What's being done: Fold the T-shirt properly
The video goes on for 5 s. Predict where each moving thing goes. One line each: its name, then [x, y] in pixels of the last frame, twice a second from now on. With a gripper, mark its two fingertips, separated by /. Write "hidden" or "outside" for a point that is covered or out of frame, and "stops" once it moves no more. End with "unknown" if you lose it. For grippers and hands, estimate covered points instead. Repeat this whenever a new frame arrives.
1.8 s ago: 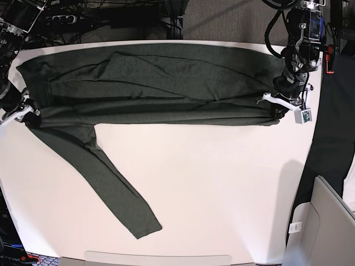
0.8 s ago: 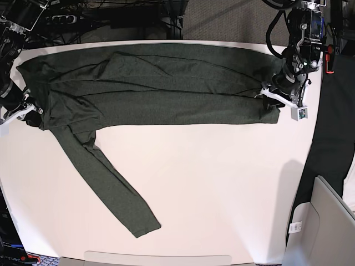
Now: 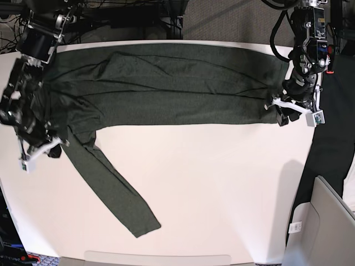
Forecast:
dark green long-sleeve T-shirt: [145, 99] [145, 99] [145, 99] [145, 99] [145, 99] [145, 99] [146, 98] [146, 96] [147, 94] [148, 92] [149, 90]
robot's right gripper: [61, 151]/[60, 151] [86, 188]/[85, 188] [87, 186]/[75, 188] [80, 173]/[66, 173] [85, 162]/[71, 161] [93, 162]/[86, 162] [96, 156]/[96, 156] [95, 148]/[94, 148] [111, 126]/[111, 126] [150, 101]/[150, 101] [153, 75]/[153, 76]

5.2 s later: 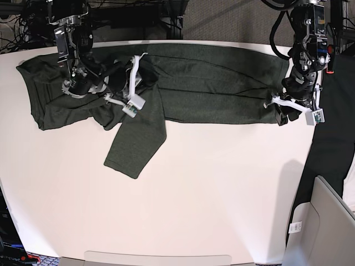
robot's left gripper: [289, 119]/[279, 122] [284, 114]/[275, 118] [284, 115]/[274, 118] [284, 115]/[274, 119] [279, 115]/[270, 118] [279, 114]/[270, 118] [279, 115]/[270, 118] [279, 115]/[270, 118] [280, 115]/[270, 118] [280, 115]/[271, 118] [298, 114]/[289, 118]
robot's right gripper: [153, 78]/[152, 78] [141, 99]/[140, 100] [136, 102]/[135, 103] [151, 88]/[139, 101] [119, 131]/[103, 140] [120, 153]/[105, 159] [120, 161]/[106, 162] [140, 161]/[126, 162] [138, 154]/[137, 154] [162, 148]/[161, 148] [204, 132]/[203, 133]

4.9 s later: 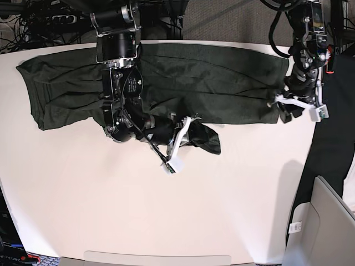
robot's left gripper: [291, 116]/[281, 120] [304, 113]/[295, 118] [303, 109]/[294, 114] [303, 110]/[294, 115] [303, 110]/[294, 115] [303, 107]/[294, 111] [300, 99]/[291, 103] [286, 91]/[274, 94] [298, 97]/[284, 99] [295, 94]/[278, 94] [295, 92]/[275, 92]
robot's right gripper: [206, 136]/[205, 136] [224, 121]/[223, 122] [243, 120]/[243, 121] [253, 101]/[252, 102] [256, 98]/[248, 120] [221, 112]/[213, 126] [202, 93]/[202, 94] [191, 93]/[191, 93] [192, 93]/[192, 94] [192, 91]/[192, 92] [190, 90]/[190, 91]

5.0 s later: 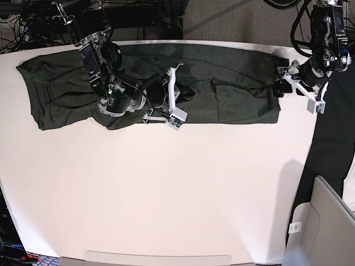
dark green long-sleeve T-shirt: [151, 85] [151, 85] [151, 85] [151, 85] [150, 85] [150, 85] [149, 85] [146, 85] [145, 85] [136, 84] [124, 85]
robot's left gripper: [295, 92]/[275, 92] [294, 88]/[274, 88] [284, 87]/[265, 88] [284, 91]/[265, 92] [271, 90]/[254, 89] [267, 98]/[253, 98] [264, 96]/[252, 96] [243, 96]/[241, 96] [251, 103]/[249, 103] [235, 97]/[233, 96] [197, 94]/[195, 93]
robot's right gripper: [190, 90]/[190, 91] [189, 86]/[189, 86] [187, 86]/[187, 87] [181, 89]/[181, 89] [182, 87]/[182, 87] [182, 84]/[182, 85] [180, 82]/[180, 83] [167, 88]/[167, 88] [151, 87]/[151, 87] [126, 85]/[126, 86] [118, 88]/[118, 88]

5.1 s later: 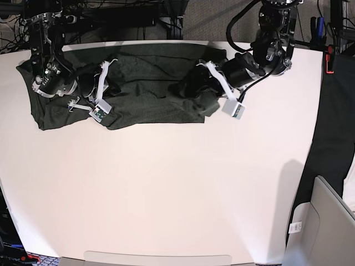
dark green long-sleeve T-shirt: [121, 85] [111, 85] [106, 85] [105, 86] [103, 85] [103, 85] [103, 85] [99, 83] [96, 85] [95, 90] [104, 100]
robot's left gripper: [190, 94]/[188, 93] [157, 90]/[155, 89] [152, 103]/[150, 102] [136, 101]/[135, 99] [139, 101]/[135, 98] [145, 100]/[137, 94] [178, 85]/[172, 81] [147, 64]/[142, 60] [152, 72]/[146, 66] [153, 92]/[146, 85] [164, 115]/[157, 109]
robot's right gripper: [117, 87]/[117, 88] [104, 91]/[104, 91] [105, 91]/[104, 91] [106, 91]/[105, 91] [108, 91]/[108, 91] [108, 91]/[108, 91] [108, 91]/[108, 91] [111, 91]/[110, 91] [111, 91]/[110, 91] [110, 91]/[110, 91] [104, 93]/[103, 93]

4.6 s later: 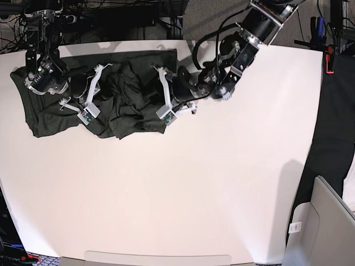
dark green long-sleeve T-shirt: [95, 94] [106, 102] [118, 110] [124, 115] [123, 113] [122, 112] stops
robot's left gripper: [156, 98]/[149, 92] [168, 118]/[160, 113] [188, 125]/[180, 120] [187, 117]/[178, 111] [186, 115]/[178, 109] [175, 104]/[167, 97] [181, 114]/[173, 107] [180, 117]/[170, 108] [177, 109]/[166, 99] [181, 119]/[168, 111] [174, 114]/[161, 107]
robot's right gripper: [110, 91]/[110, 91] [101, 93]/[101, 93] [64, 86]/[63, 86] [57, 93]/[57, 93] [52, 102]/[37, 105] [53, 102]/[43, 104] stops

